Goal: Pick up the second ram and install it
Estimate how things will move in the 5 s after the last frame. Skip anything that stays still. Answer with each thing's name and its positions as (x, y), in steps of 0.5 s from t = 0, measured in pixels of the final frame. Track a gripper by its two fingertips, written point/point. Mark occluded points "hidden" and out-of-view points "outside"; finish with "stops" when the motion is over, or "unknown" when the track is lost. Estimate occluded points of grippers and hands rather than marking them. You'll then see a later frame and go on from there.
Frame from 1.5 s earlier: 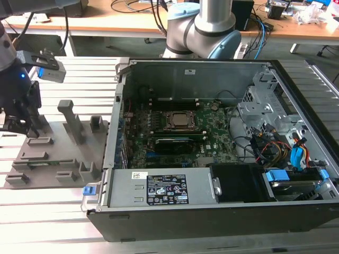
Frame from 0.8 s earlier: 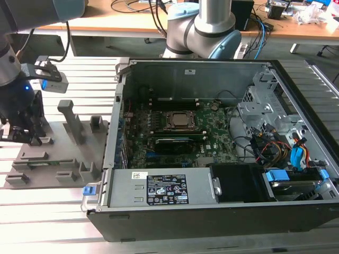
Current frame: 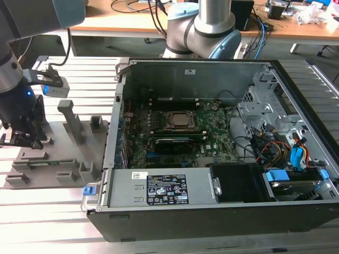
gripper: (44, 146)/(41, 154) (45, 148)/(42, 156) (46, 153)/(43, 161) (47, 159)/(44, 167) (48, 162)/(46, 170) (50, 165)/(48, 172) (50, 165)/(48, 172) (49, 168)/(49, 170) stops

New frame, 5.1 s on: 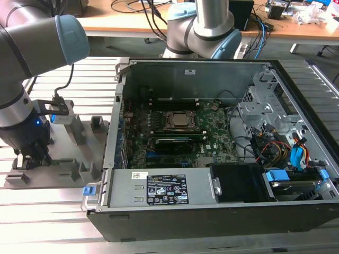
green RAM stick: (44, 164) (43, 161) (41, 159) (40, 157) (38, 154) (36, 152) (34, 150) (33, 148) (31, 145) (29, 142) (27, 139)
gripper: (49, 168)/(49, 169) (48, 166)/(47, 167) (46, 164)/(46, 165) (45, 162)/(45, 164) (44, 160)/(43, 161) (42, 158)/(42, 159) (41, 156)/(40, 157) (39, 153)/(38, 154) (37, 151)/(37, 152) (36, 149)/(35, 150) (34, 146)/(33, 147)

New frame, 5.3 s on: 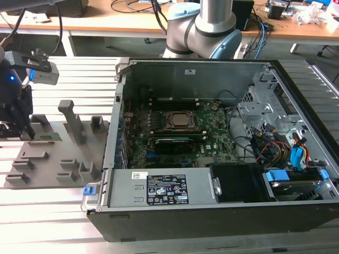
green RAM stick: (25, 137) (23, 134) (21, 131) (20, 129) (17, 125) (14, 121) (12, 117) (9, 112) (6, 107) (3, 102) (0, 96)
gripper: (33, 144)/(32, 146) (31, 142)/(30, 143) (29, 139)/(28, 140) (27, 136)/(27, 138) (25, 133)/(24, 134) (23, 130)/(22, 132) (20, 126)/(19, 128) (17, 122)/(16, 124) (14, 118)/(13, 119) (11, 113)/(10, 115) (7, 107)/(6, 109)

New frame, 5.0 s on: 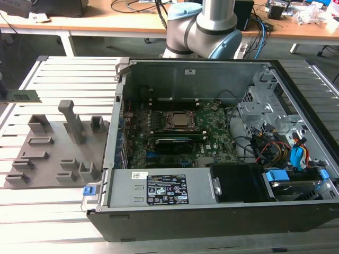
green RAM stick: (0, 96) (12, 96) (24, 96) (35, 96) (47, 96) (57, 96) (67, 96) (79, 96) (92, 96) (107, 96) (118, 96)
gripper: (7, 107)/(6, 109) (10, 107)/(9, 109) (23, 107)/(22, 108) (41, 106)/(40, 108) (52, 106)/(51, 108) (60, 106)/(59, 107) (71, 106)/(70, 107) (86, 105)/(85, 107) (96, 105)/(96, 107) (110, 105)/(109, 106) (118, 104)/(118, 106)

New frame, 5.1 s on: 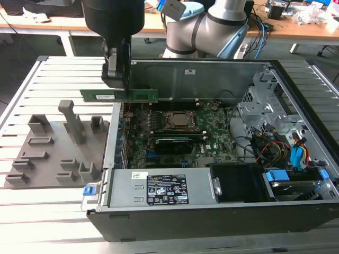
green RAM stick: (120, 96) (132, 95) (144, 95) (155, 95) (163, 95) (184, 95) (193, 93) (194, 89) (194, 86) (194, 87) (194, 89)
gripper: (120, 104)/(120, 106) (133, 104)/(133, 106) (144, 104)/(144, 105) (156, 103)/(156, 105) (164, 103)/(164, 105) (177, 103)/(177, 104) (192, 100)/(192, 102) (193, 96)/(193, 97) (193, 91)/(193, 93) (193, 93)/(193, 94) (194, 95)/(194, 96)

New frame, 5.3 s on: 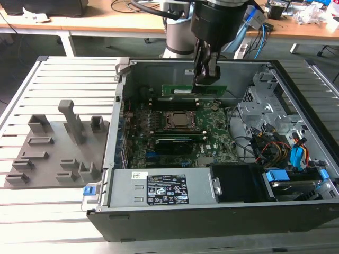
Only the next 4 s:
green RAM stick: (194, 91) (194, 91) (194, 92) (193, 93) (193, 95) (192, 99) (192, 103) (191, 107) (190, 109)
gripper: (194, 96)/(194, 97) (194, 98)/(194, 99) (194, 98)/(194, 99) (194, 98)/(194, 99) (193, 100)/(193, 102) (192, 105)/(193, 106) (192, 108)/(192, 109) (191, 112)/(192, 113) (191, 114)/(191, 115)

